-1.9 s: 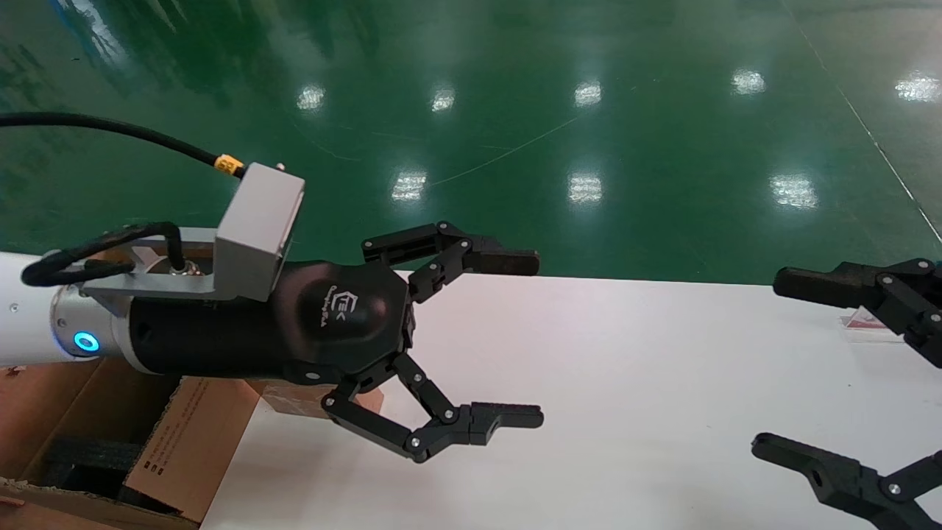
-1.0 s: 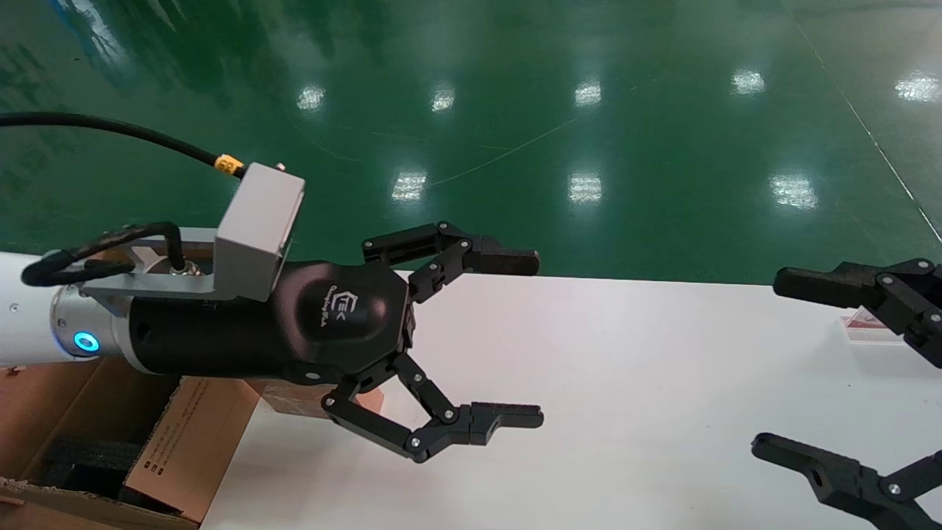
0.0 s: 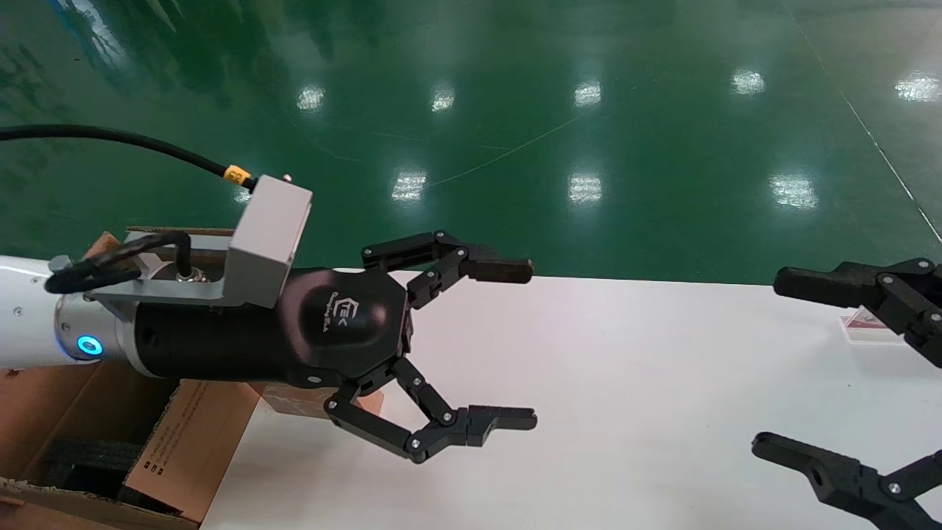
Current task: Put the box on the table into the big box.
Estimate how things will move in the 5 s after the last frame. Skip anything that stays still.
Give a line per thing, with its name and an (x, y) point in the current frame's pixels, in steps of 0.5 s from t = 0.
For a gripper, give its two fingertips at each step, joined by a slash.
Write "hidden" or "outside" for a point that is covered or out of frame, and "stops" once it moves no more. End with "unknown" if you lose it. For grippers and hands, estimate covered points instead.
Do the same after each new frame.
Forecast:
small brown cardboard box: (305, 364) (305, 364) (305, 364) (305, 364) (305, 364) (305, 364) (307, 362) (310, 324) (275, 248) (192, 205) (125, 275)
left gripper: (530, 271)/(534, 420) (463, 280)/(471, 394) (369, 284)/(381, 373) (282, 279)/(291, 358) (281, 291)/(285, 367) (279, 297)/(283, 368) (288, 299)/(290, 359) (289, 270)/(300, 316) (245, 202)/(266, 233) (152, 162)/(177, 182) (83, 236)/(108, 250)
right gripper: (776, 281)/(755, 445) (776, 281)/(755, 445) (776, 281)/(755, 445) (776, 281)/(755, 445) (776, 281)/(755, 445) (775, 282)/(753, 442) (760, 292)/(740, 422) (745, 315)/(733, 386) (736, 335)/(731, 358) stops

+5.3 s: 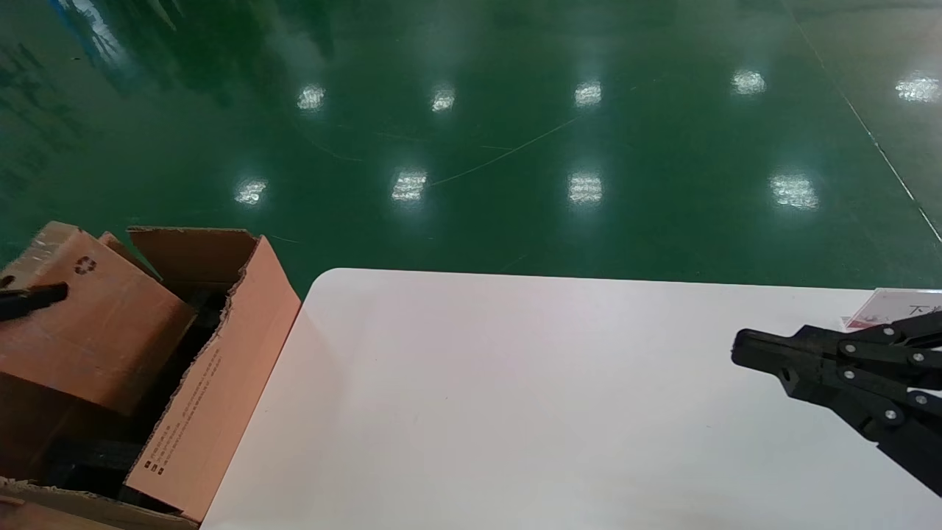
small brown cardboard box: (84, 317) (85, 329) (68, 342) (70, 353) (88, 342) (73, 354) (72, 374) (79, 373) (98, 379) (120, 387) (133, 394)
left gripper: (41, 280)/(66, 292) (49, 292)/(75, 304) (34, 307)/(60, 317) (35, 318)/(61, 328) (59, 307)/(85, 318) (47, 319)/(73, 330) (44, 343)/(71, 353) (50, 341)/(78, 351) (44, 341)/(83, 351) (35, 342)/(87, 351) (48, 315)/(111, 328)
right gripper: (736, 342)/(733, 352) (740, 325)/(732, 371) (750, 301)/(734, 402) (769, 285)/(748, 435) (776, 281)/(755, 445) stops

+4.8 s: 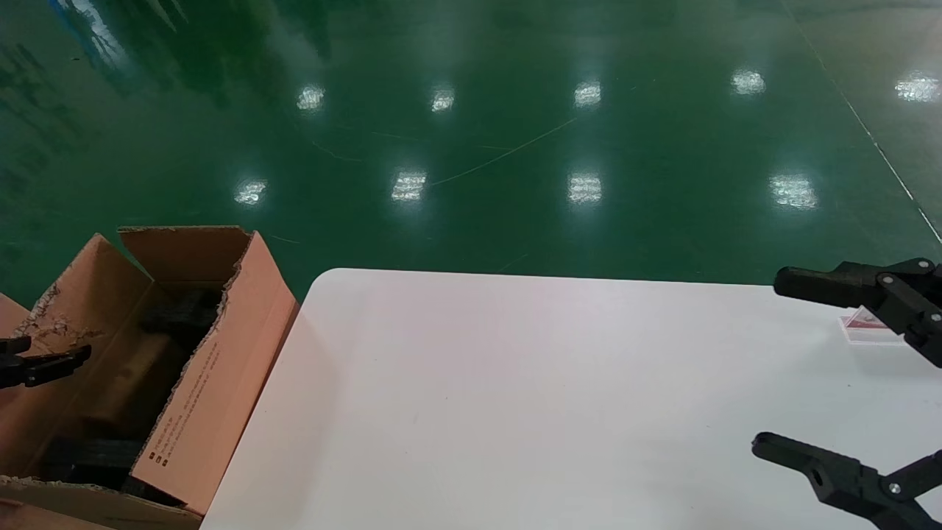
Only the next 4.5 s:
left gripper: (29, 343)/(90, 352) (75, 274)/(143, 293) (191, 228)/(244, 255) (197, 167)/(252, 197) (273, 131)/(320, 178) (365, 102)/(403, 169) (447, 181)/(469, 292) (528, 261)/(534, 416) (539, 268)/(543, 424) (535, 262)/(539, 414)

